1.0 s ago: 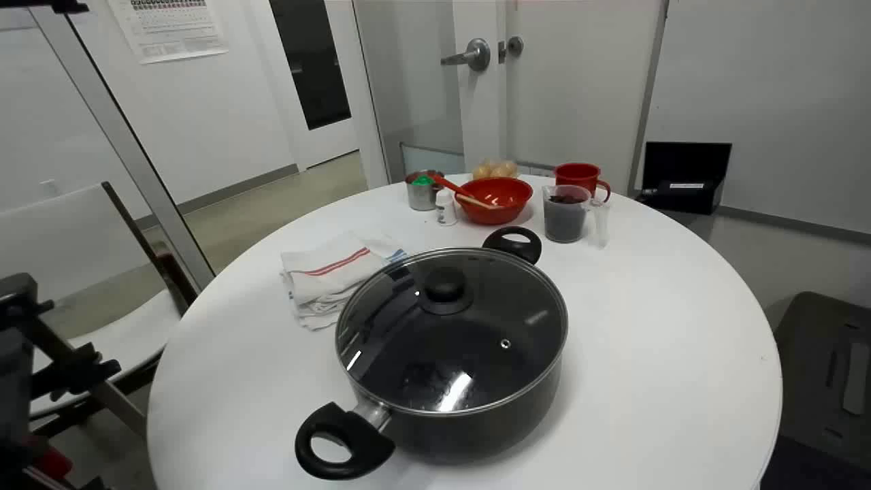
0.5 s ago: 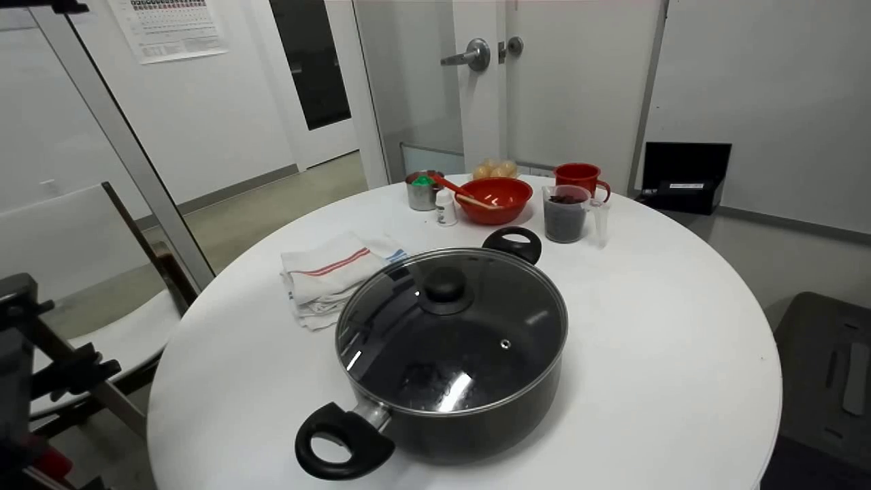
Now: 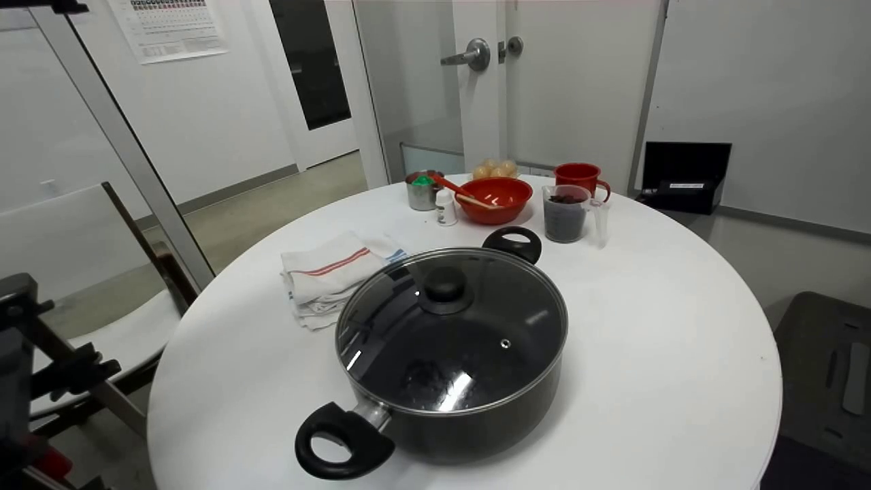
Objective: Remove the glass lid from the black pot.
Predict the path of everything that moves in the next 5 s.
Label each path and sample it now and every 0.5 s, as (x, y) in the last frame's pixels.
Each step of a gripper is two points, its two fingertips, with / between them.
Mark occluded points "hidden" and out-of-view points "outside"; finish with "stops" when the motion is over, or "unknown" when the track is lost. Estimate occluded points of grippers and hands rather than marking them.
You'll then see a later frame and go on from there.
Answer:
glass lid with black knob: (452, 329) (452, 329) (452, 329) (452, 329) (452, 329) (452, 329) (452, 329) (452, 329) (452, 326) (448, 303) (434, 246)
gripper: outside outside/(284, 15) (438, 133)/(373, 120) (470, 226)/(414, 196) (476, 287)/(430, 247) (472, 308)/(433, 262) (456, 317)/(424, 269) (444, 313)/(425, 282) (442, 309)/(426, 283) (436, 284)/(420, 259) (430, 225)/(408, 209)

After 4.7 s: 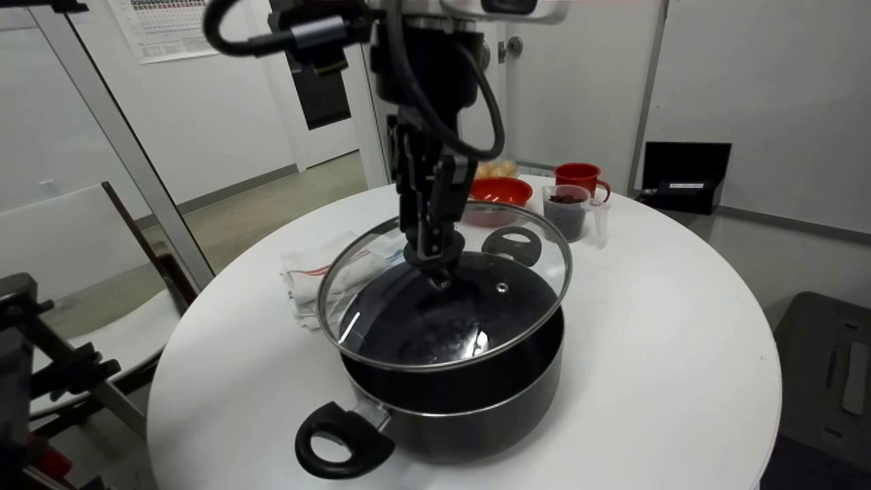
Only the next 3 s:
glass lid with black knob: (445, 283) (425, 214) (391, 184) (380, 214) (373, 242) (379, 259) (378, 263)
gripper: (429, 259)/(412, 236) (420, 193)/(396, 184) (393, 161)/(367, 160) (380, 187)/(353, 186) (385, 227)/(358, 229) (392, 240)/(367, 244) (406, 222)/(362, 231)

